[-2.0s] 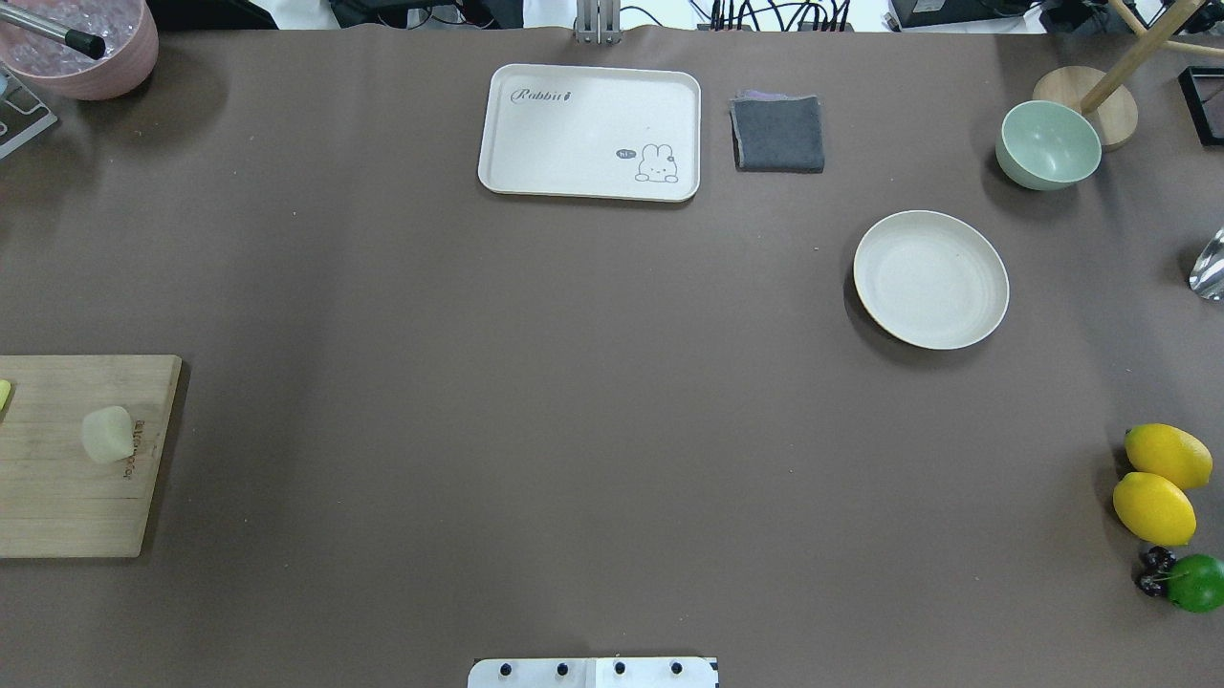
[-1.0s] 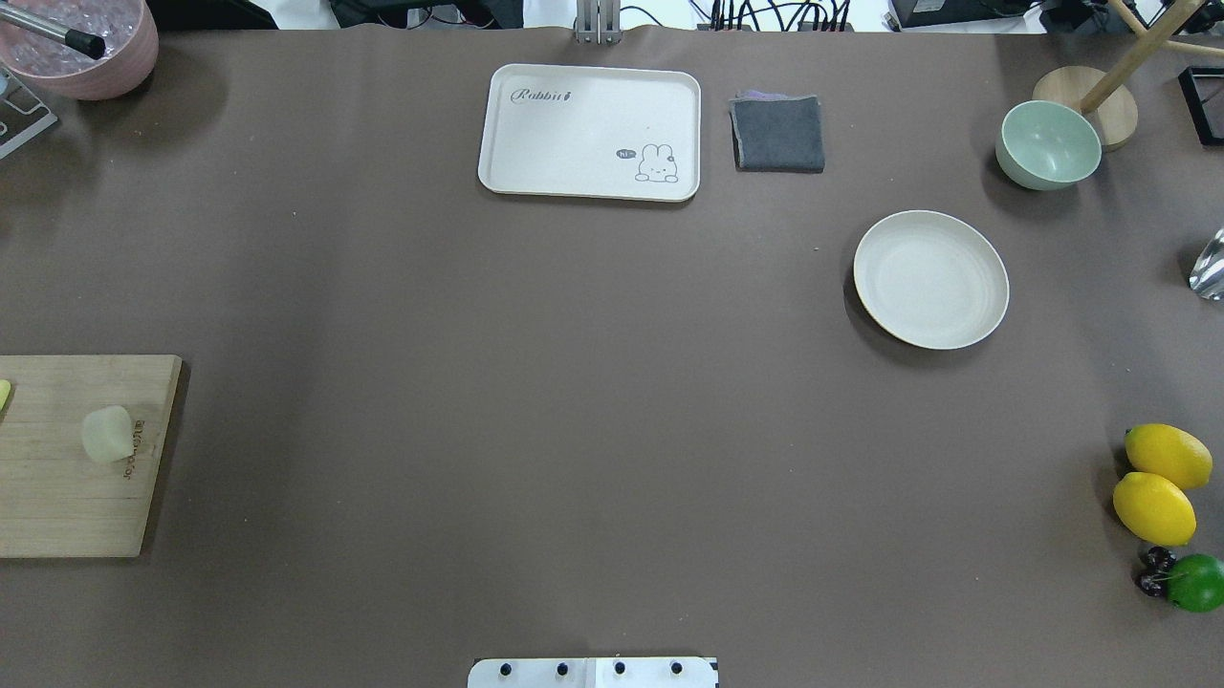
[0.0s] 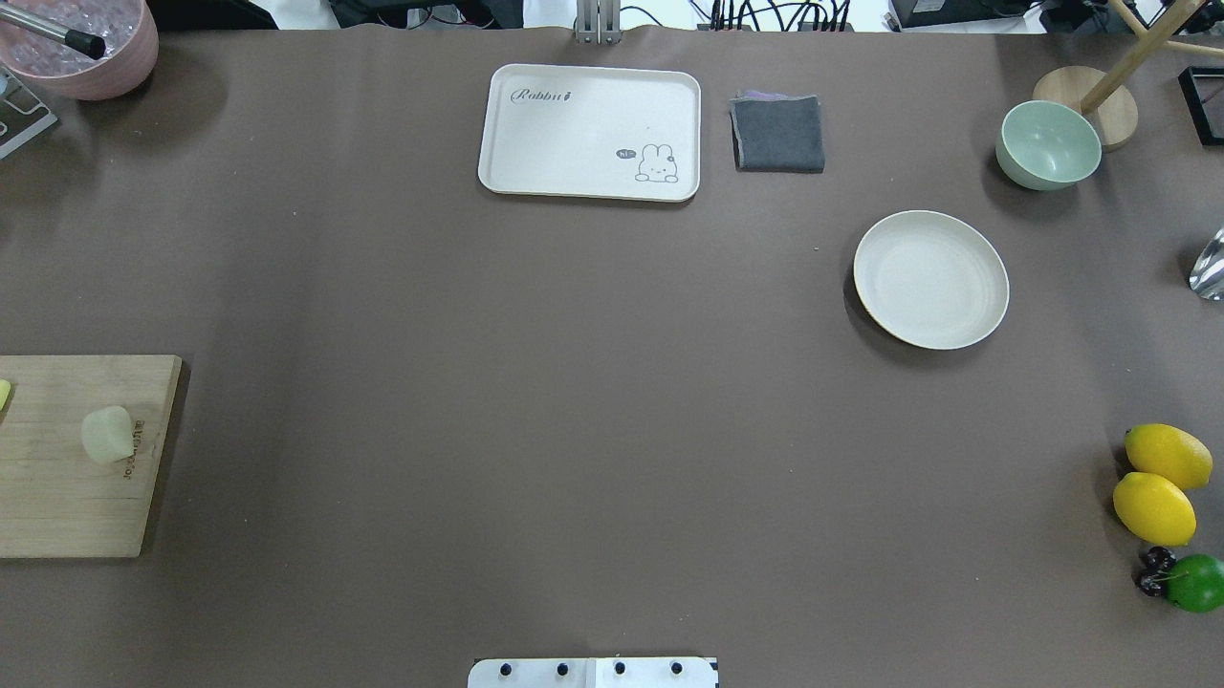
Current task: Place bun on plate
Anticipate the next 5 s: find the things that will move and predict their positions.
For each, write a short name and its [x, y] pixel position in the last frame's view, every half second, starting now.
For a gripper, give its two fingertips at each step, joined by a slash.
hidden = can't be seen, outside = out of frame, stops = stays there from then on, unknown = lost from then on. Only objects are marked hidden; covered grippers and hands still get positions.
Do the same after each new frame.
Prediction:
round cream plate: [931, 279] [931, 279] [931, 279] [931, 279] [931, 279] [931, 279] [931, 279] [931, 279] [926, 268] [889, 235] [756, 268]
robot's right gripper: outside outside [1222, 208]/outside [1115, 200]/[1179, 196] [1043, 221]/[1100, 218] [997, 246]/[1054, 241] [975, 266]/[1031, 262] [973, 281]/[1003, 278] [996, 258]/[998, 258] [964, 231]/[966, 232] [840, 274]/[842, 275]

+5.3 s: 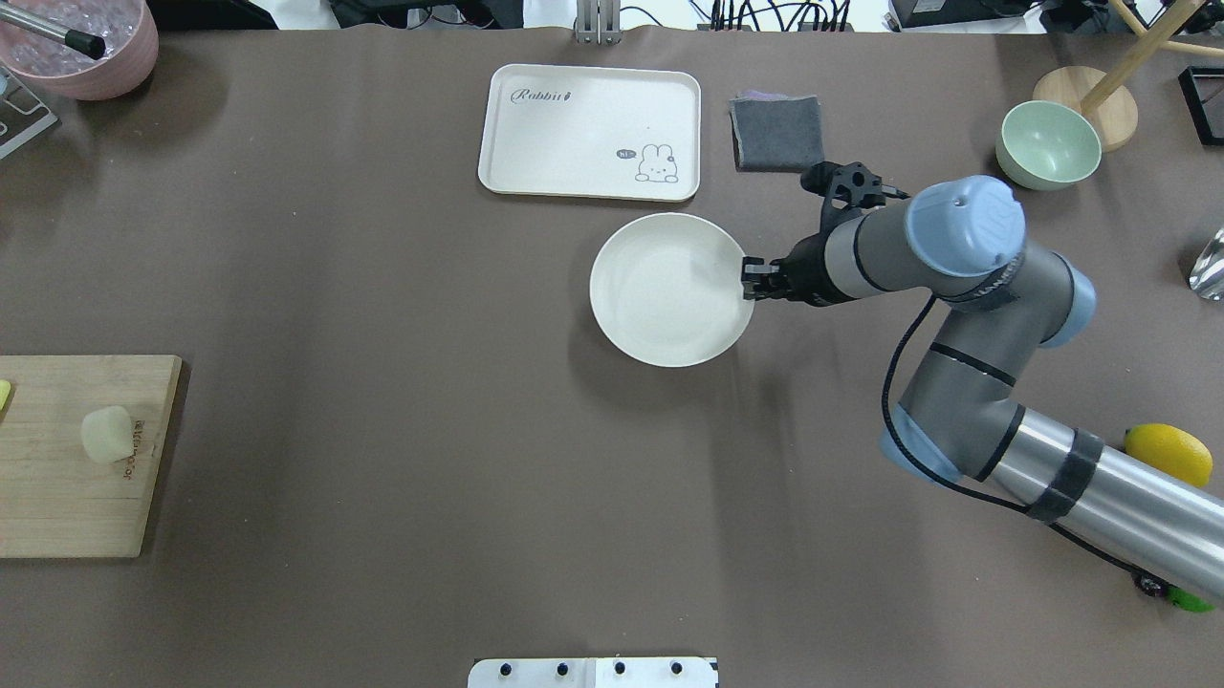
round cream plate: [671, 289] [631, 312] [590, 335] [572, 346] stops
robot's left gripper: outside outside outside outside outside/[28, 277] [33, 367]/[107, 352] [44, 407]/[118, 393] [57, 434]/[131, 423] [75, 443]/[130, 436] [87, 441]/[125, 436] [96, 430]/[119, 427]
robot's right gripper: [759, 290]/[761, 291] [669, 317]/[672, 318] [648, 342]/[652, 342] [646, 302]/[701, 312] [697, 238]/[763, 255] [719, 215]/[784, 233] [725, 212]/[790, 230] stops

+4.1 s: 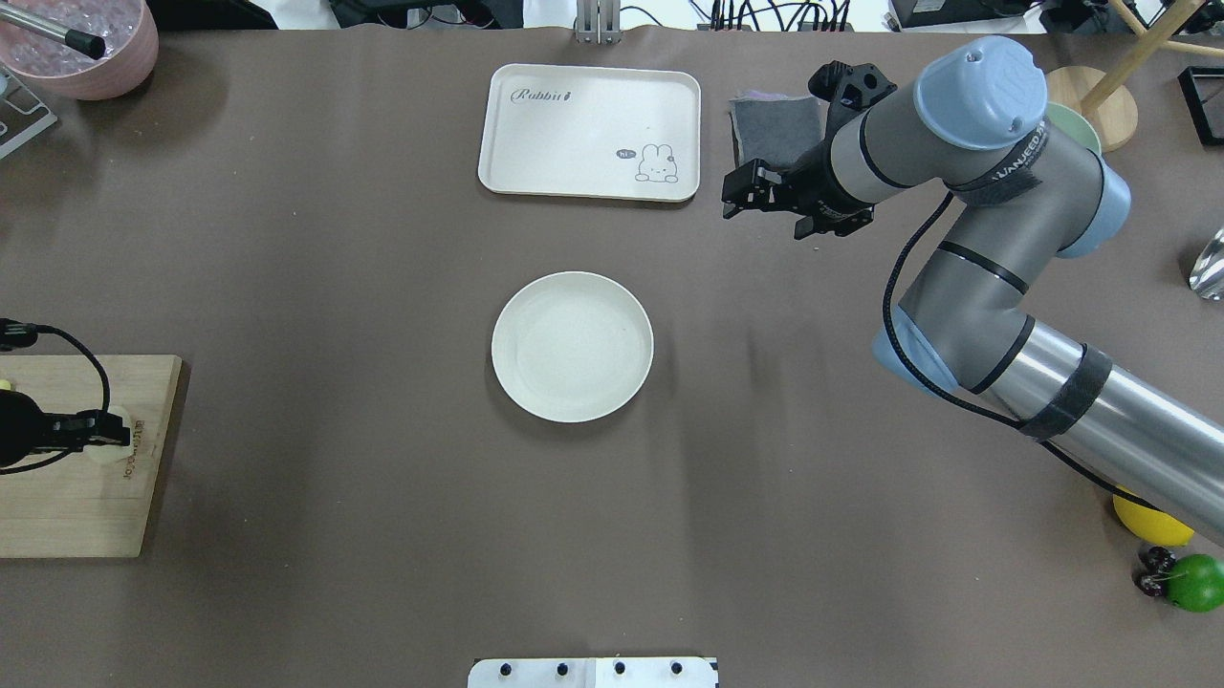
pale steamed bun: [107, 434] [107, 426] [107, 418] [113, 386] [246, 301] [391, 284] [514, 317] [580, 339] [577, 349] [575, 359] [574, 361]
robot's left gripper: [80, 443]/[127, 437] [89, 439]/[124, 435] [98, 428]/[119, 425] [102, 386]/[121, 383] [217, 302]/[236, 300] [424, 284]/[445, 282] [546, 336]/[566, 335] [555, 353]/[574, 351] [553, 363]/[571, 362] [555, 368]/[576, 366] [565, 366]/[588, 364]
robot's right gripper: [727, 212]/[792, 231] [728, 211]/[793, 230] [730, 211]/[795, 230] [732, 212]/[797, 231] [741, 218]/[806, 237] [744, 222]/[809, 240] [770, 206]/[834, 226] [914, 177]/[978, 194] [1060, 185]/[1127, 195] [1159, 207]/outside [1211, 187]/outside

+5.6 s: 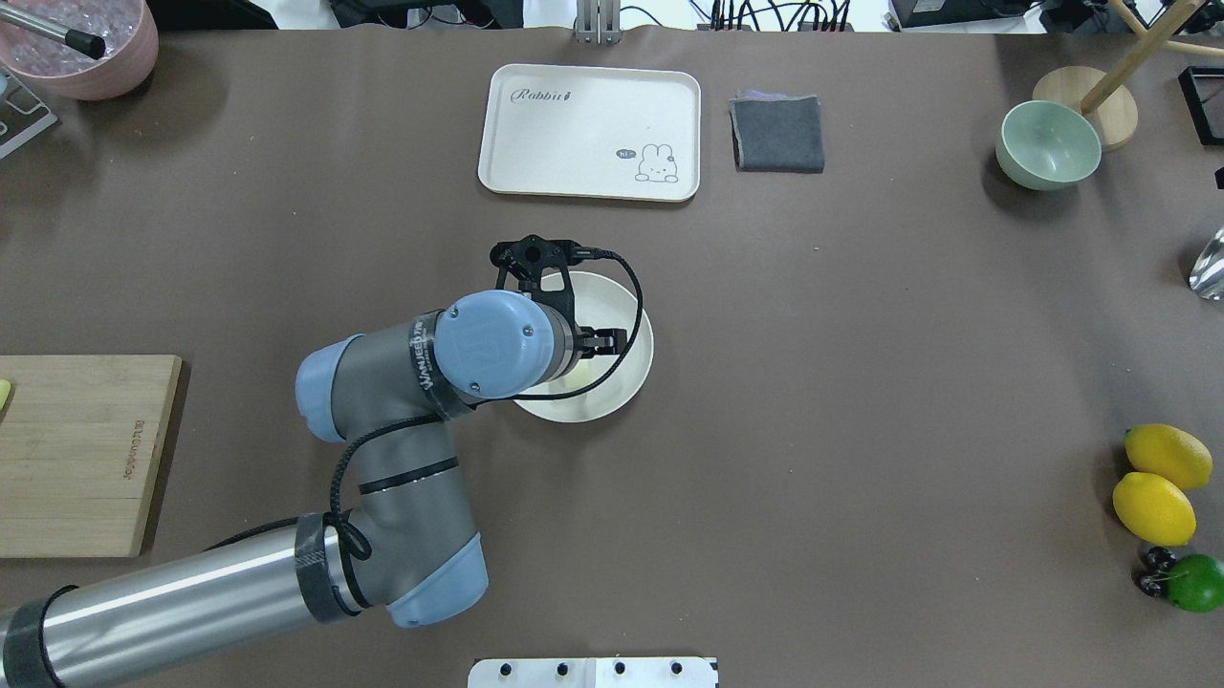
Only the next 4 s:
robot's left gripper: [533, 344]/[599, 343] [416, 240]/[490, 240] [235, 180]/[309, 173] outside/[33, 182] outside outside stops
robot's right gripper: [1220, 181]/outside [1221, 185]/outside [1222, 184]/outside [1222, 186]/outside outside outside outside stops

